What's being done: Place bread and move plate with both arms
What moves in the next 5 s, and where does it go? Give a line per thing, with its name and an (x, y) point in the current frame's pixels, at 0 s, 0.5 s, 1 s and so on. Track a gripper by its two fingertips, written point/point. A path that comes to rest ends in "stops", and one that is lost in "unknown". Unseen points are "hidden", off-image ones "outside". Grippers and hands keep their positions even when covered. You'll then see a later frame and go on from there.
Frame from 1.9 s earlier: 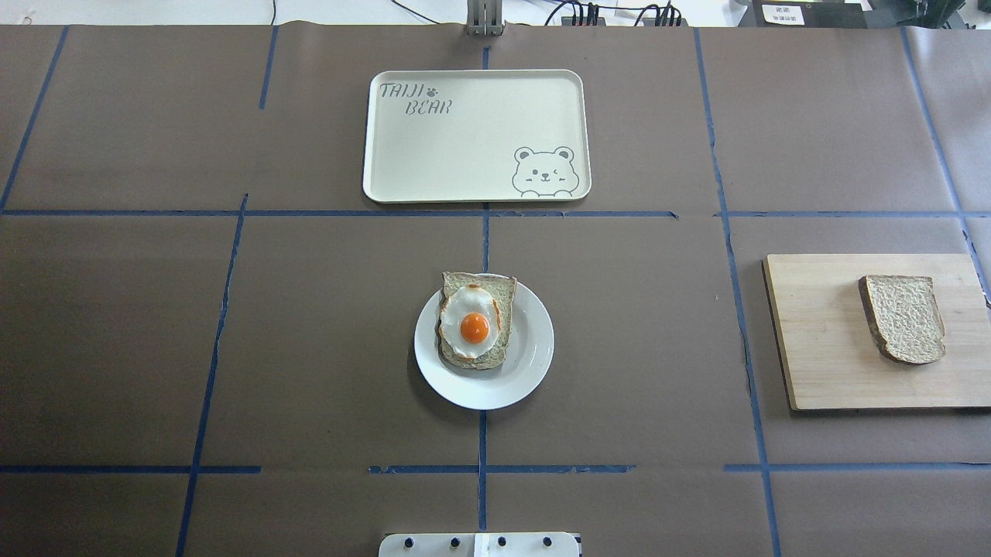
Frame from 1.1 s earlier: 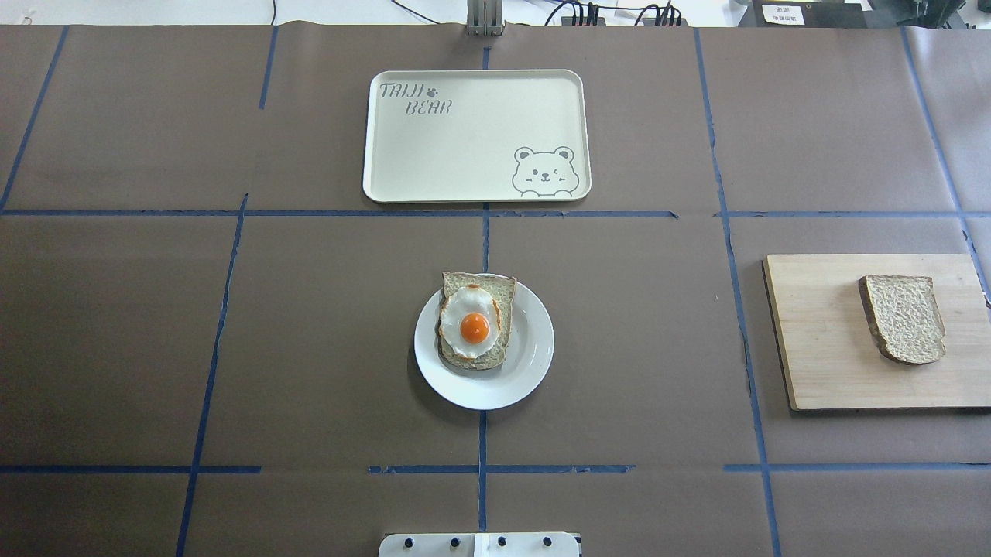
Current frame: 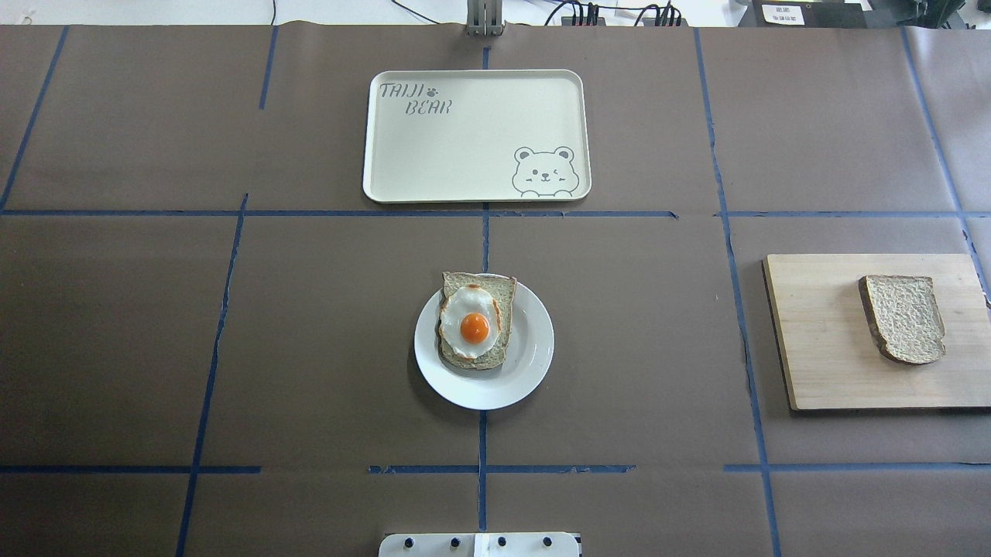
plain bread slice: (903, 319) (903, 319) (903, 319) (903, 319) (903, 319) (903, 319) (904, 318) (903, 317) (899, 314) (875, 299) (815, 241)
robot's right gripper: outside (967, 264)/outside (923, 292)/(980, 297) (916, 304)/(960, 308) (919, 313)/(958, 316) (922, 317)/(957, 321) (925, 320)/(953, 323) (936, 322)/(939, 322) (932, 318)/(935, 318) (921, 302)/(923, 302) (886, 255)/(888, 256)

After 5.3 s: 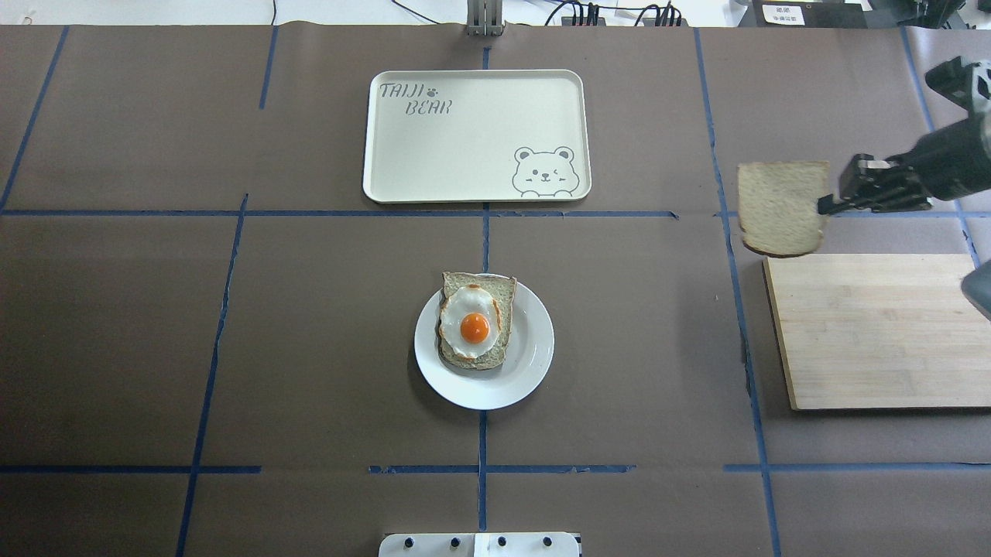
plain bread slice: (782, 209) (660, 255) (539, 301) (479, 325) (480, 329) stops
robot's left gripper: outside outside outside outside outside outside outside outside/(30, 176) (109, 198)/(150, 173) (237, 246)/(263, 209) (334, 305)/(354, 281)
robot's right gripper: (817, 209)/(819, 210) (628, 213)/(630, 214) (522, 310)/(524, 310) (506, 336)/(508, 337) (512, 337)/(514, 338) (495, 314)/(531, 318) (540, 248)/(594, 259) (640, 207)/(702, 206) (748, 193)/(814, 178) (820, 189)/(885, 173) (847, 196)/(910, 180)

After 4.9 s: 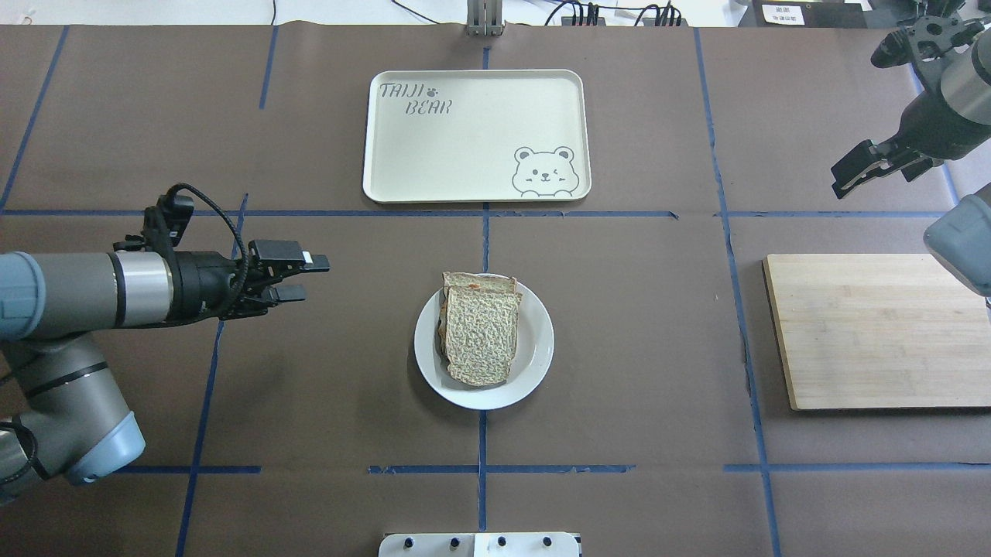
plain bread slice: (482, 336) (482, 336) (482, 336) (482, 336) (482, 336) (482, 336) (488, 332) (504, 315) (526, 288) (540, 254) (500, 162)
white round plate: (483, 342) (483, 342) (483, 342) (483, 342) (483, 342) (483, 342) (489, 340) (503, 323) (524, 298) (538, 265) (501, 175)
bread slice with egg topping: (475, 320) (475, 320) (475, 320) (475, 320) (475, 320) (475, 320) (480, 318) (492, 302) (510, 277) (520, 246) (477, 167)
fried egg: (469, 322) (469, 322) (469, 322) (469, 322) (469, 322) (469, 322) (475, 320) (489, 303) (508, 279) (520, 247) (480, 166)
robot's left gripper: (304, 291)/(328, 260) (382, 329)/(398, 313) (408, 341)/(422, 330) (414, 347)/(428, 336) (421, 355)/(435, 344) (432, 358)/(446, 347) (438, 359)/(450, 350) (452, 353)/(454, 351) (474, 343)/(476, 342) (496, 289)/(497, 287) (471, 207)/(472, 204)
robot's right gripper: (839, 193)/(903, 176) (862, 197)/(925, 182) (865, 197)/(927, 182) (867, 196)/(929, 182) (869, 195)/(931, 181) (872, 192)/(935, 178) (875, 190)/(938, 177) (877, 188)/(940, 175) (890, 187)/(954, 173) (950, 201)/outside outside

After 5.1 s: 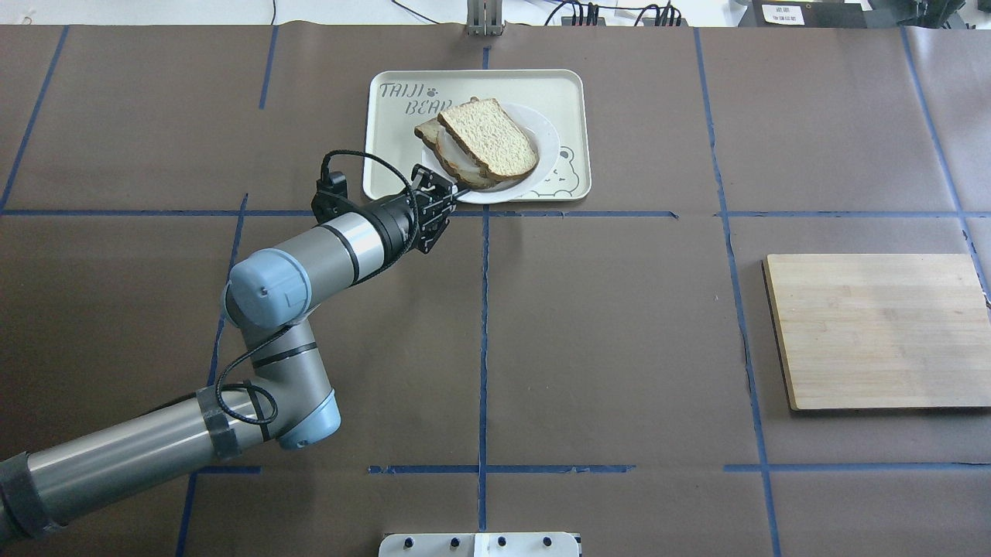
plain bread slice: (489, 138) (474, 110) (484, 114) stops
white round plate: (491, 152) (479, 121) stops
bread slice with egg topping: (466, 145) (453, 120) (462, 120) stops
fried egg: (469, 144) (458, 117) (467, 119) stops
robot's left gripper: (466, 188)/(466, 186) (461, 158)/(461, 155) (470, 161)/(470, 159) (462, 161)/(467, 147) (388, 169)/(411, 121) (251, 168)/(296, 133) (107, 151)/(174, 141) outside/(33, 140) outside outside outside

